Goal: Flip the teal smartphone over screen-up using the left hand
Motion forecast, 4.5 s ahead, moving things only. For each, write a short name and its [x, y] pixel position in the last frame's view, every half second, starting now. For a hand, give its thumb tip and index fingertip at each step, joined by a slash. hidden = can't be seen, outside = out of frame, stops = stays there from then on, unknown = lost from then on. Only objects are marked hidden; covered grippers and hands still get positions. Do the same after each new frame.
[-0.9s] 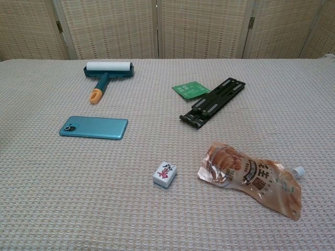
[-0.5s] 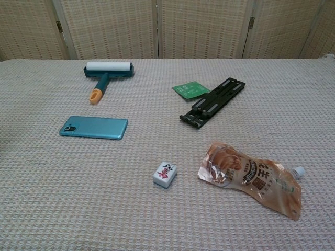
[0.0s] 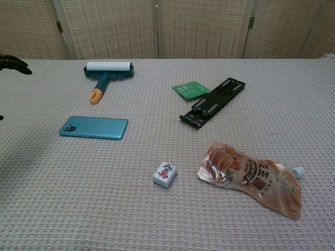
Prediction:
teal smartphone: [94, 128] [94, 128] [94, 128] [94, 127] [93, 127] [91, 124] [84, 123] stops
grey and black robot hand: [3, 118]/[31, 73] [57, 140]/[84, 107] [73, 140]/[95, 114] [86, 140]/[102, 118] [89, 137]/[103, 118] [85, 132]/[97, 118] [76, 119]/[86, 111] [73, 90]/[84, 78] [39, 79]/[50, 53] outside

